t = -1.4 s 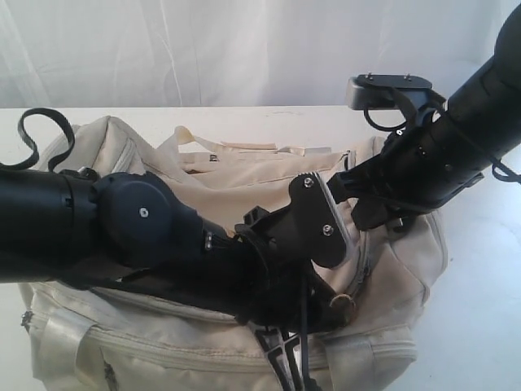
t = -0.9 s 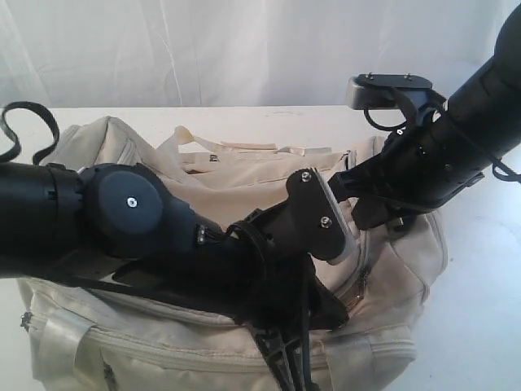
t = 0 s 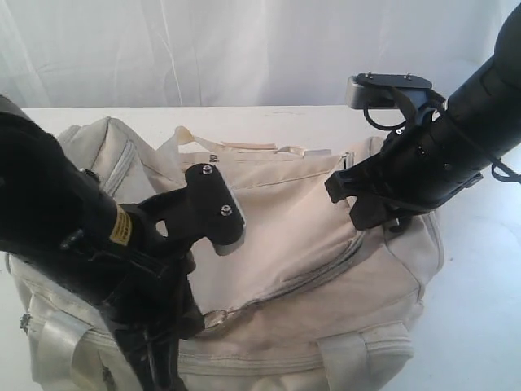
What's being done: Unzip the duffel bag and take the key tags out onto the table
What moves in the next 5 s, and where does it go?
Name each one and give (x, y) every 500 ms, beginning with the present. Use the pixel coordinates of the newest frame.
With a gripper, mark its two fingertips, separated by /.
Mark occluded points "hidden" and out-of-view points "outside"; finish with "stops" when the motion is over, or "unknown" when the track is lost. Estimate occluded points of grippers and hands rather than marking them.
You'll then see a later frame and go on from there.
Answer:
robot's left gripper: (205, 325)/(208, 329) (113, 314)/(115, 319) (12, 295)/(14, 299) outside (2, 300)/(5, 304) (17, 340)/(20, 343) outside outside (30, 172)/(34, 174) (93, 136)/(96, 138) (130, 113)/(133, 115)
robot's right gripper: (355, 224)/(357, 224) (354, 224)/(356, 224) (360, 225)/(362, 225) (355, 197)/(363, 193) (308, 193)/(340, 155) (164, 304)/(183, 229) (113, 330)/(122, 291) (150, 340)/(152, 334) (154, 344)/(155, 339) stops

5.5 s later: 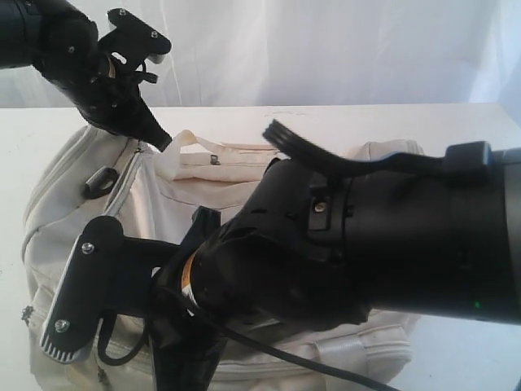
beige duffel bag: (225, 262) (224, 262) (224, 262) (224, 262) (224, 262) (224, 262) (224, 262) (225, 259) (226, 243) (226, 246) (226, 249)
robot's left gripper: (138, 123)/(140, 125) (138, 102)/(140, 104) (147, 103)/(153, 108) (50, 143)/(57, 147) outside outside outside outside outside outside outside
robot's right gripper: (155, 344)/(156, 339) (158, 364)/(160, 358) (158, 365)/(160, 357) (182, 335)/(203, 276) (236, 349)/(252, 290) (225, 332)/(236, 277) (228, 263)/(229, 259) (263, 127)/(265, 124) (289, 84)/(291, 82) (286, 71)/(293, 64) (273, 80)/(315, 56)

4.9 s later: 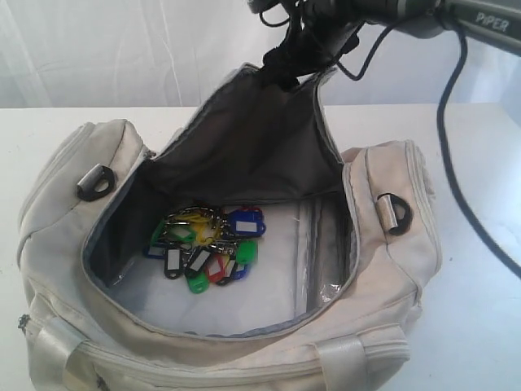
bunch of colourful key tags: (208, 244) (208, 244) (208, 244) (208, 244) (208, 244) (211, 244) (220, 244) (226, 244) (229, 209) (330, 154) (414, 116)
robot's right gripper: (278, 86)/(318, 60) (227, 127)/(237, 122) (187, 162)/(187, 162) (196, 174)/(196, 174) (176, 250)/(177, 247) (180, 294)/(196, 242) (234, 257)/(238, 240) (205, 239)/(211, 222) (214, 192)/(220, 173) (307, 122)/(318, 102) (491, 51)/(512, 29)

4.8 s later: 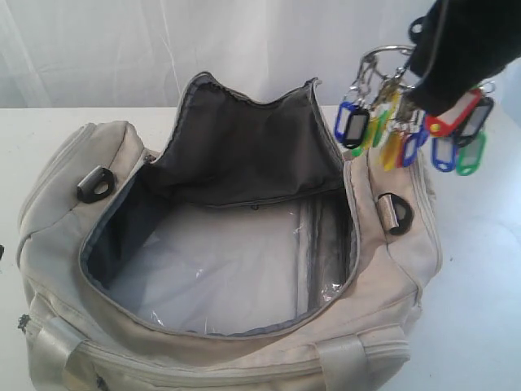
beige duffel bag: (226, 249) (226, 249) (226, 249) (223, 250) (218, 250) stops
bunch of colourful key tags: (414, 116) hidden (484, 257) (458, 255) (427, 252) (415, 260) (434, 277) (447, 283) stops
robot's left gripper: outside outside outside outside outside outside/(2, 244) outside/(3, 239) outside/(3, 235) outside/(1, 228) outside/(1, 228) outside
robot's right gripper: (427, 72)/(444, 50) outside (506, 210)/outside (374, 217)/(390, 208) (351, 231)/(365, 222) (369, 217)/(385, 209) (376, 212)/(415, 192) (464, 155)/(464, 155) (505, 100)/(505, 100) stops

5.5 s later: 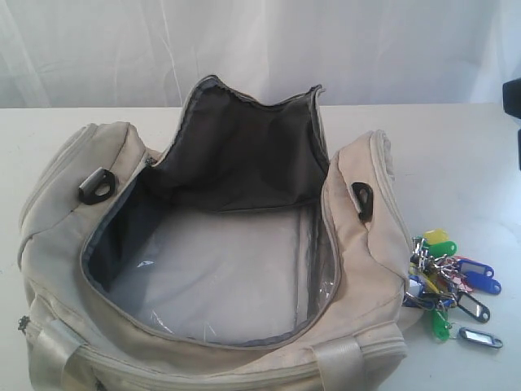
robot's right gripper: (505, 100)/(505, 100) (508, 100)/(508, 100) (508, 100)/(508, 100) (508, 100)/(508, 100) (508, 100)/(508, 100) (508, 100)/(508, 100) (508, 100)/(508, 100) (509, 106)/(509, 106) outside outside outside

